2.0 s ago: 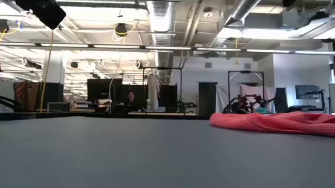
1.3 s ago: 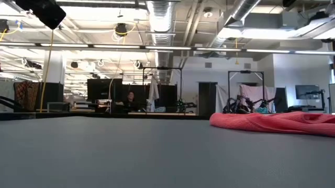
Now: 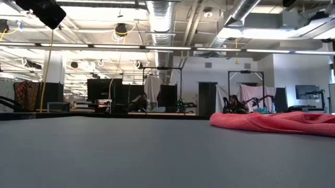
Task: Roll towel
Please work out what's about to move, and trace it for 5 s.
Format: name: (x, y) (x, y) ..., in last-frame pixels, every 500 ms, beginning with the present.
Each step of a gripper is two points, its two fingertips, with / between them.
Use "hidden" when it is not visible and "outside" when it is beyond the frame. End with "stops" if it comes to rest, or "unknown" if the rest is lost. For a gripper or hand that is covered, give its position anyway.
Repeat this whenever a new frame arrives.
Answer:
pink towel: (277, 123) (277, 123) (277, 123) (277, 123) (277, 123) (261, 119) (223, 107) (201, 102) (206, 108) (208, 111) (208, 112)
robot's left gripper: (65, 15)/(65, 15) (94, 9)/(94, 9) (114, 18)/(114, 18) (125, 52)/(125, 52) (133, 58)/(133, 56) (133, 62)/(134, 55) (142, 37)/(142, 28) (140, 62)/(141, 55) (186, 69)/(189, 64) (219, 96)/(218, 102) (216, 120)/(217, 125)
robot's right gripper: outside outside outside (219, 87)/(222, 90) (216, 122)/(218, 120) (213, 111)/(213, 111) (202, 56)/(202, 56) (212, 91)/(216, 94) (231, 108)/(232, 108) (232, 109)/(232, 109) (237, 110)/(237, 110)

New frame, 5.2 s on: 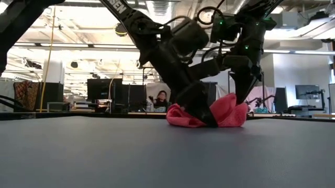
pink towel: (207, 113) (196, 112) (161, 105) (149, 108) (148, 108) (147, 109) (167, 112) (193, 114) stops
robot's left gripper: (207, 128)/(209, 130) (195, 110)/(195, 110) (139, 74)/(139, 74) (123, 84)/(123, 84) (123, 87)/(118, 79) (123, 81)/(118, 72) (132, 72)/(129, 64) (166, 66)/(162, 60) (176, 82)/(169, 76) (183, 92)/(179, 89) (188, 97)/(187, 97)
robot's right gripper: (238, 110)/(238, 110) (243, 111)/(243, 111) (249, 108)/(249, 108) (189, 82)/(189, 87) (175, 93)/(175, 99) (174, 111)/(173, 113) (257, 127)/(256, 127) (279, 136)/(268, 136) (280, 136)/(269, 137) (279, 135)/(269, 137) (284, 101)/(277, 110)

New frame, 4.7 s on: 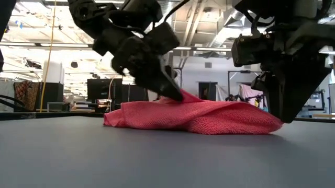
pink towel: (193, 114) (193, 115) (193, 115) (191, 114) (181, 95) (171, 59) (164, 54) (160, 50) (170, 54) (158, 55) (156, 29)
robot's left gripper: (187, 98)/(184, 96) (186, 99)/(186, 99) (184, 100)/(184, 100) (182, 102)/(182, 102) (170, 38)/(170, 38) outside (113, 3)/(113, 3) (116, 8)/(116, 8) (119, 7)/(119, 7) outside outside
robot's right gripper: (282, 132)/(272, 135) (260, 94)/(262, 100) (257, 116)/(263, 123) (272, 149)/(275, 151) (243, 84)/(243, 84) (218, 12)/(218, 12) (214, 16)/(214, 16) (205, 9)/(205, 9) (205, 1)/(205, 1) (214, 7)/(214, 7) outside

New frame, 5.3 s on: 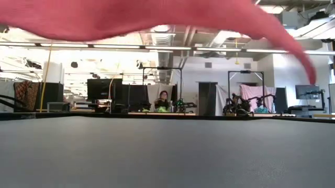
pink towel: (154, 13) (153, 98) (151, 105) (150, 111) (152, 107) (154, 105) (155, 114) (156, 118) (155, 116) (155, 119) (155, 121)
robot's left gripper: outside (101, 62)/(101, 62) (87, 66)/(87, 66) (96, 78)/(96, 78) (112, 62)/(112, 62) (92, 77)/(92, 77) (89, 97)/(89, 97) (86, 107)/(86, 107) (85, 96)/(85, 96) (85, 108)/(85, 108) (84, 106)/(84, 106)
robot's right gripper: outside (208, 74)/(208, 74) (212, 96)/(212, 96) (212, 103)/(212, 103) (200, 86)/(200, 86) (212, 93)/(212, 93) (226, 111)/(225, 111) (229, 117)/(228, 116) (227, 115)/(227, 115) (229, 116)/(229, 116) (240, 118)/(237, 119)

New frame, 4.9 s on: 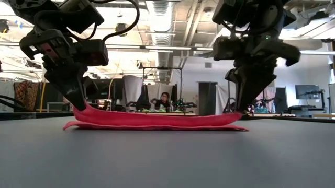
pink towel: (155, 121) (155, 122) (155, 122) (158, 122) (163, 122) (168, 123) (164, 124) (159, 125) (154, 125) (153, 125) (149, 127)
robot's left gripper: (85, 107)/(85, 107) (79, 107)/(76, 102) (103, 77)/(101, 71) (106, 112)/(105, 110) (121, 100)/(121, 98) (135, 78)/(135, 77) (107, 122)/(107, 121) (90, 128)/(89, 126) (149, 87)/(150, 84) (139, 98)/(140, 96) (98, 121)/(97, 120)
robot's right gripper: (238, 118)/(235, 118) (247, 118)/(242, 119) (229, 110)/(227, 114) (233, 132)/(233, 135) (238, 138)/(236, 137) (223, 99)/(222, 101) (201, 122)/(204, 123) (213, 136)/(215, 134) (227, 122)/(225, 123) (175, 109)/(173, 111) (144, 143)/(147, 145)

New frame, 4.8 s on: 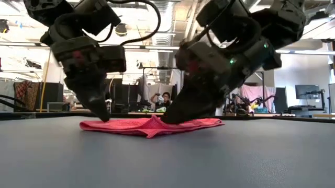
pink towel: (153, 125) (142, 129) (149, 134) (187, 133) (225, 133) (230, 131) (241, 133) (211, 129) stops
robot's left gripper: (107, 118)/(106, 116) (78, 118)/(75, 116) (149, 79)/(148, 77) (181, 121)/(181, 121) (179, 127)/(179, 127) (178, 126)/(178, 126) (174, 128)/(174, 128) (174, 121)/(174, 121) (159, 113)/(159, 113) (139, 92)/(139, 92) (162, 104)/(162, 104)
robot's right gripper: (156, 128)/(159, 131) (147, 155)/(149, 156) (181, 122)/(182, 123) (216, 118)/(217, 119) (266, 135)/(266, 136) (252, 121)/(252, 123) (306, 114)/(305, 117) (234, 82)/(234, 83) (212, 107)/(212, 108) (204, 122)/(205, 122) (206, 131)/(207, 132)

